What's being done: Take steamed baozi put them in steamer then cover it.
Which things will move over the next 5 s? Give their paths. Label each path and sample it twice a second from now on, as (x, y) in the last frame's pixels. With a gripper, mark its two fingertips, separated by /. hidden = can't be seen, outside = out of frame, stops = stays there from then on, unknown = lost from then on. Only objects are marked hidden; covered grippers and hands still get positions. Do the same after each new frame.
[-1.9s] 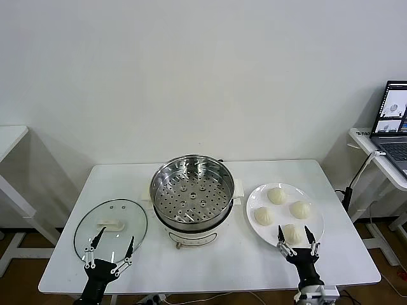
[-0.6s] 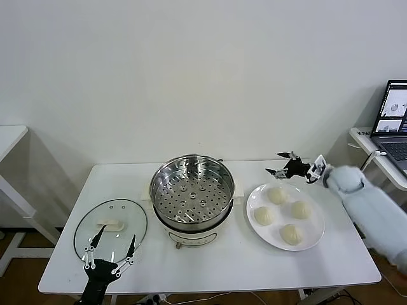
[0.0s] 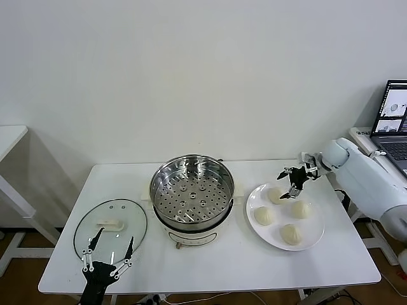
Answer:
white baozi: (277, 196) (277, 196) (276, 196) (272, 178) (235, 165) (209, 161) (202, 169) (194, 176) stops
robot's right gripper: (283, 182)/(286, 201) (282, 186)/(286, 205) (280, 189)/(284, 204) (266, 163)/(276, 178) (222, 147)/(240, 157) (195, 163)/(214, 168) (189, 173)/(207, 177) (187, 173)/(209, 179) (223, 151)/(241, 167) (263, 178)/(272, 198) (266, 200)/(273, 220)

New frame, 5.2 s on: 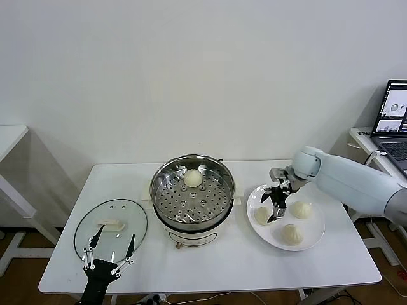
white baozi: (264, 215) (264, 208) (264, 200) (239, 194) (208, 188) (182, 185) (177, 190) (172, 195) stops
robot's right gripper: (265, 204)/(272, 224) (266, 208)/(271, 225) (266, 193)/(272, 208) (240, 158)/(249, 174) (200, 166)/(209, 181) (181, 180)/(189, 194) (173, 186)/(181, 201) (173, 183)/(183, 202) (216, 162)/(229, 182) (276, 184)/(289, 204) (289, 212)/(302, 233)

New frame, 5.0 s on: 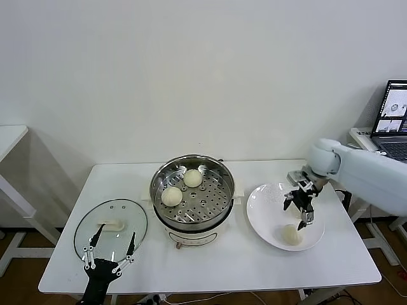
white baozi: (292, 234) (290, 229) (288, 224) (280, 219) (244, 210) (209, 201) (195, 204) (195, 213) stops
robot's right gripper: (289, 212)/(302, 233) (288, 222)/(301, 243) (289, 226)/(299, 243) (277, 202)/(288, 218) (228, 168)/(246, 180) (190, 190)/(212, 192) (188, 210)/(210, 207) (187, 216)/(212, 211) (197, 182)/(223, 186) (266, 155)/(279, 175) (297, 183)/(306, 203)

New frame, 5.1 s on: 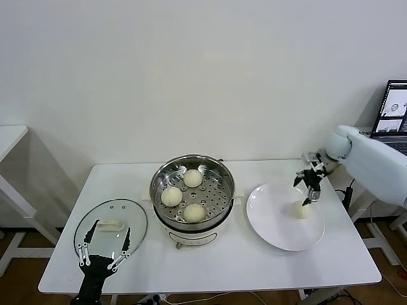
white baozi: (301, 210) (301, 209) (301, 209) (294, 195) (257, 170) (224, 172) (217, 180) (216, 189) (216, 192) stops
robot's left gripper: (97, 222)/(130, 230) (94, 222)/(128, 230) (94, 222)/(127, 230) (95, 220)/(128, 228) (95, 219)/(129, 227) (96, 218)/(129, 226) (94, 218)/(127, 226) (93, 218)/(127, 226) (92, 218)/(125, 226) (90, 215)/(123, 223) (84, 203)/(116, 211)
robot's right gripper: (299, 188)/(307, 207) (301, 199)/(308, 218) (300, 203)/(306, 219) (295, 190)/(302, 206) (256, 160)/(265, 175) (220, 167)/(230, 182) (213, 178)/(223, 193) (213, 184)/(223, 199) (213, 181)/(225, 199) (205, 164)/(215, 185) (222, 107)/(212, 131)

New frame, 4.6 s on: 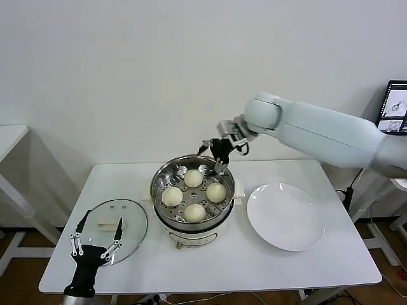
glass lid with cream handle: (111, 232) (111, 232) (111, 232) (111, 232) (111, 232) (111, 232) (111, 232) (110, 232) (107, 230) (95, 218) (126, 202)
robot's left gripper: (89, 213)/(122, 221) (84, 201)/(115, 209) (88, 202)/(109, 213) (98, 220)/(110, 233) (98, 219)/(107, 232) (103, 214)/(111, 227) (105, 208)/(113, 221) (107, 206)/(114, 218) (109, 211)/(111, 215) (95, 201)/(97, 203) (84, 154)/(86, 156)
robot's right gripper: (202, 154)/(211, 177) (234, 104)/(220, 126) (285, 136)/(262, 145) (297, 174)/(273, 177) (298, 188)/(275, 190) (295, 194)/(271, 196) (293, 198)/(269, 200) (292, 198)/(268, 200) (291, 197)/(267, 199) (289, 196)/(265, 198) (290, 194)/(266, 196)

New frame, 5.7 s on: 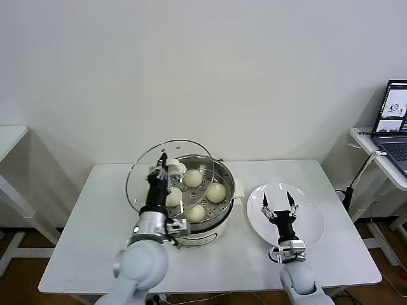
glass lid with cream handle: (170, 179) (185, 182) (194, 185) (194, 187) stops
robot's left gripper: (161, 153)/(163, 156) (184, 157)/(185, 160) (195, 160)/(195, 163) (196, 163)/(197, 166) (195, 163)/(195, 166) (194, 163)/(194, 166) (194, 165)/(194, 168) (193, 160)/(194, 173) (191, 162)/(194, 181) (152, 157)/(166, 176) (104, 175)/(132, 186)
robot's right gripper: (290, 193)/(267, 195) (290, 193)/(266, 195) (290, 193)/(267, 194) (290, 193)/(266, 194) (289, 193)/(266, 194) (289, 192)/(266, 194) (290, 192)/(267, 193) (290, 191)/(267, 192) (290, 191)/(267, 192) (296, 194)/(272, 194) (296, 200)/(272, 199)

